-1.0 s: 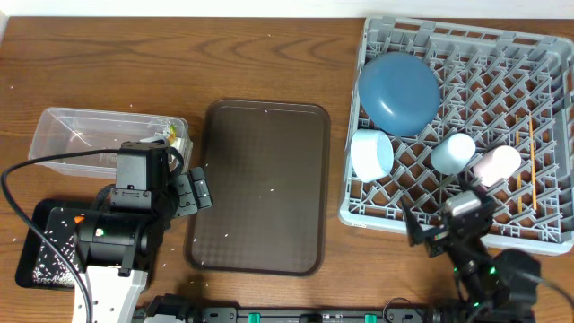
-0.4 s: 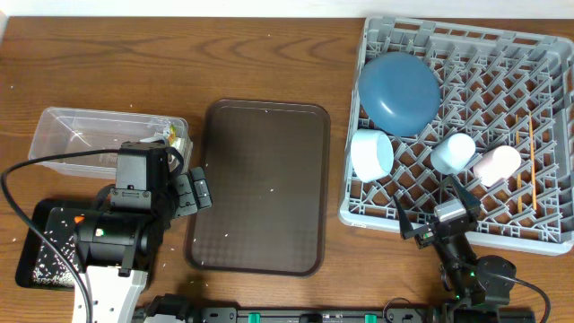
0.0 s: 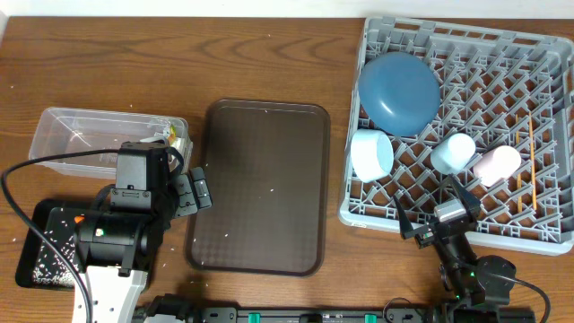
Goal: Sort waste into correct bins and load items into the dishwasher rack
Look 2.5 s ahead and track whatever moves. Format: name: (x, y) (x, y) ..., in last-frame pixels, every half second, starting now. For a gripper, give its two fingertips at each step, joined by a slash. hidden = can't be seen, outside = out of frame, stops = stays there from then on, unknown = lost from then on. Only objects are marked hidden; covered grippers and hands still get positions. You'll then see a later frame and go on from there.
left gripper: (154, 161)/(179, 179) (149, 169)/(179, 183) (148, 175)/(186, 184) (147, 181)/(196, 183) (149, 183)/(201, 182) (151, 183)/(203, 181)

